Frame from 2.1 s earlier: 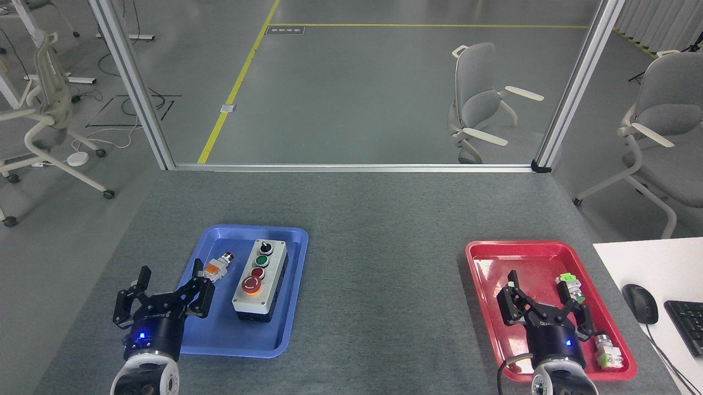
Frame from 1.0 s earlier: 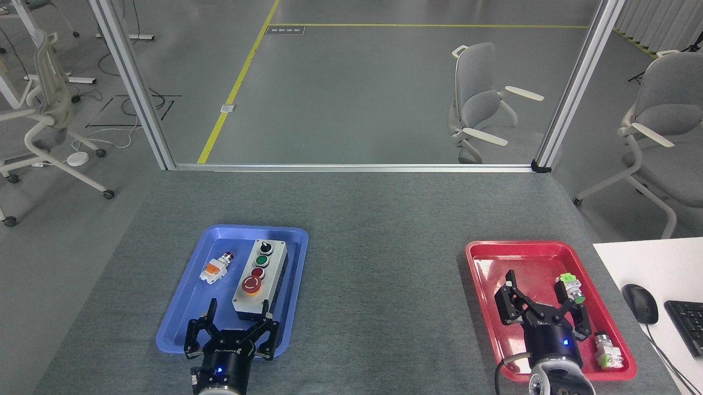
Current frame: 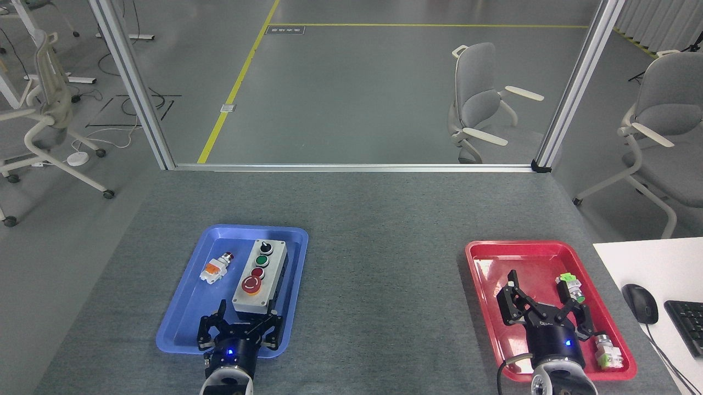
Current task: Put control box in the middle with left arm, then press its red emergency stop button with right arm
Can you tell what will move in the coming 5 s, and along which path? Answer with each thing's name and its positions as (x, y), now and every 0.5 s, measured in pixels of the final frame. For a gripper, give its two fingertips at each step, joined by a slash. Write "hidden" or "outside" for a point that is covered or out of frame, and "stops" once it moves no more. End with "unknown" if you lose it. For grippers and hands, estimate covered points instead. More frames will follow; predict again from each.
grey control box with buttons: (260, 280) (262, 279) (262, 269) (259, 251) (317, 242) (380, 267) (402, 291) (402, 304) (400, 312) stops
robot's left gripper: (223, 301)/(265, 300) (236, 298)/(276, 296) (256, 285)/(262, 285) (254, 266)/(254, 266) (305, 255)/(305, 255) (380, 269)/(380, 269) (397, 310)/(397, 310) (371, 308)/(407, 327) (369, 318)/(407, 338) (285, 322)/(324, 338) (132, 261)/(179, 258)
robot's right gripper: (557, 282)/(512, 274) (558, 283)/(513, 274) (558, 282)/(513, 274) (558, 283)/(513, 274) (559, 282)/(514, 274) (560, 282)/(515, 273) (565, 277)/(520, 267) (566, 276)/(520, 266) (567, 273)/(522, 266) (519, 263)/(519, 263) (475, 280)/(475, 280)

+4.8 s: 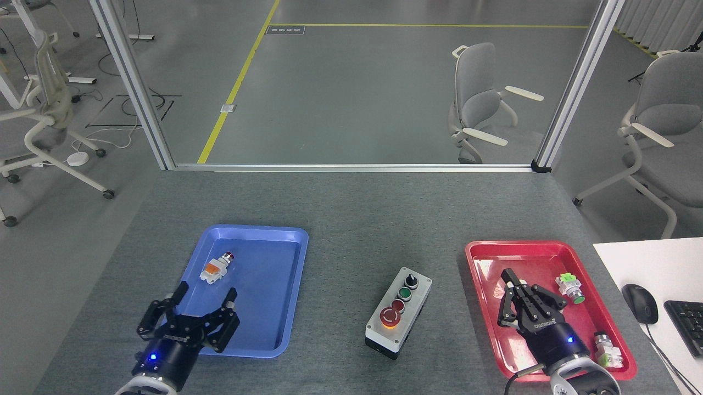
robot's left gripper: (180, 281)/(224, 285) (117, 254)/(162, 244) (116, 252)/(162, 244) (129, 259)/(174, 250) (189, 289)/(231, 283) (196, 291)/(238, 285) stops
robot's right gripper: (502, 273)/(502, 273) (439, 282)/(439, 282) (394, 299)/(394, 299) (390, 308)/(390, 308) (392, 319)/(392, 319) (393, 321)/(393, 321) (484, 251)/(453, 269) (595, 235)/(552, 234) (620, 279)/(570, 266) (612, 315)/(562, 301) (590, 312)/(542, 300)

